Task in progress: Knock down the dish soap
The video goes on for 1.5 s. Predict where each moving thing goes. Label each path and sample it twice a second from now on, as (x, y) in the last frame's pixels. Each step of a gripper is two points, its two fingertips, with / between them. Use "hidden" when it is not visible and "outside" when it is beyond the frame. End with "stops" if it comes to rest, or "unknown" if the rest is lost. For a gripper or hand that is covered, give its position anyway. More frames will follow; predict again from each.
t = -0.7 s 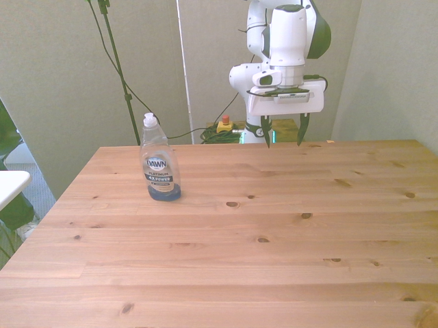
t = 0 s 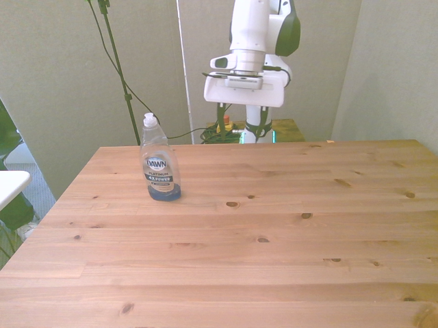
robot gripper: (223, 141)/(256, 143) (184, 137)/(208, 141) (172, 143)/(185, 146) (168, 148)/(172, 149)

